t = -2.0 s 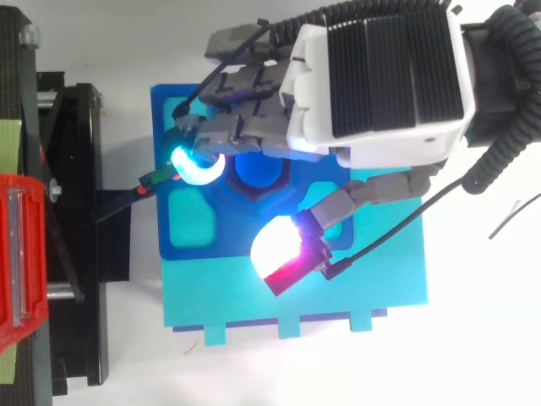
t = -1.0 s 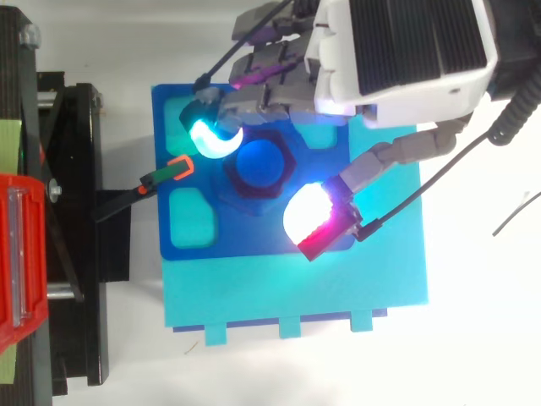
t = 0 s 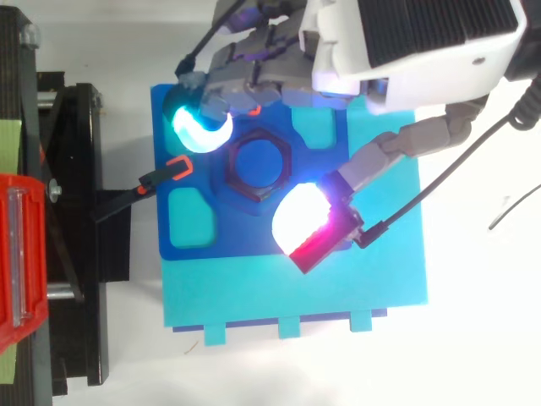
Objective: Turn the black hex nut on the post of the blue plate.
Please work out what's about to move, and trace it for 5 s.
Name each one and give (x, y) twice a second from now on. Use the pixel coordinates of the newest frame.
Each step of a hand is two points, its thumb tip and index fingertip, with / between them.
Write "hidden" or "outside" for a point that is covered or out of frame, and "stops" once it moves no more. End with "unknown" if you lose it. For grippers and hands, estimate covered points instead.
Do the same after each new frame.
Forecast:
robot hand with glowing fingertips: (292, 217)/(206, 137) (287, 229)/(193, 155) (283, 241)/(180, 172) (279, 253)/(167, 189) (273, 253)/(168, 186) (271, 263)/(175, 186) (277, 267)/(192, 185) (285, 258)/(202, 179) (290, 241)/(206, 163) (299, 222)/(213, 145) (299, 216)/(202, 142)

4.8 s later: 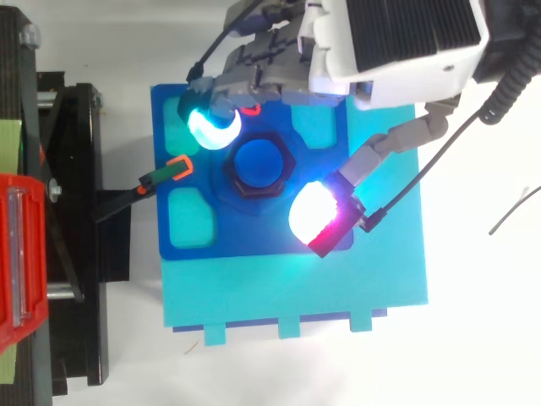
robot hand with glowing fingertips: (306, 211)/(217, 134) (289, 225)/(178, 152) (270, 233)/(162, 179) (273, 250)/(182, 187) (277, 256)/(197, 187) (283, 241)/(205, 173) (287, 226)/(209, 160) (289, 219)/(208, 155) (289, 218)/(205, 154) (280, 244)/(193, 174) (278, 257)/(191, 185)

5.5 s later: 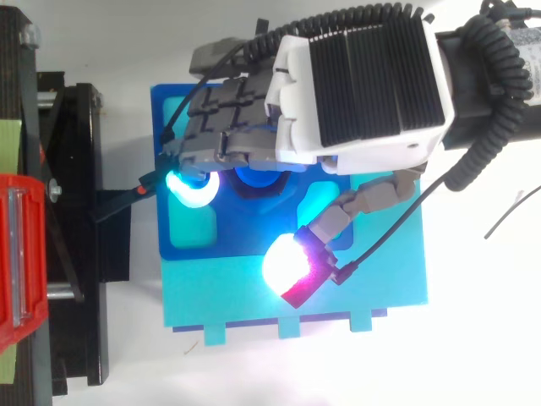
robot hand with glowing fingertips: (281, 262)/(195, 191) (283, 251)/(201, 180) (289, 236)/(206, 167) (289, 231)/(201, 165) (290, 226)/(195, 164) (289, 222)/(192, 162) (286, 220)/(193, 158) (282, 219)/(194, 154) (282, 224)/(198, 161) (276, 224)/(197, 163) (271, 217)/(197, 166)

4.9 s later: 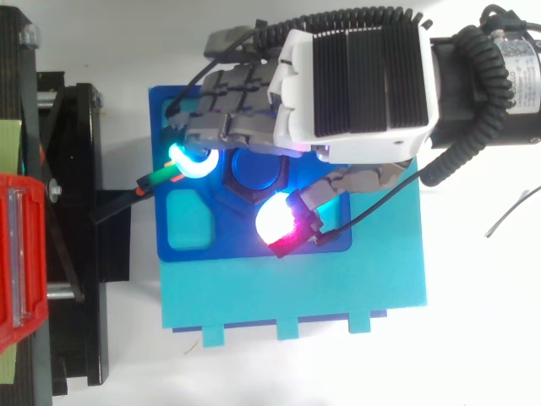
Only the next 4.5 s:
robot hand with glowing fingertips: (271, 217)/(196, 163) (268, 221)/(200, 175) (272, 215)/(200, 174) (273, 215)/(201, 174) (274, 215)/(201, 174) (275, 215)/(201, 174) (270, 258)/(174, 194) (347, 284)/(243, 198) (474, 272)/(359, 180) (511, 245)/(386, 150)

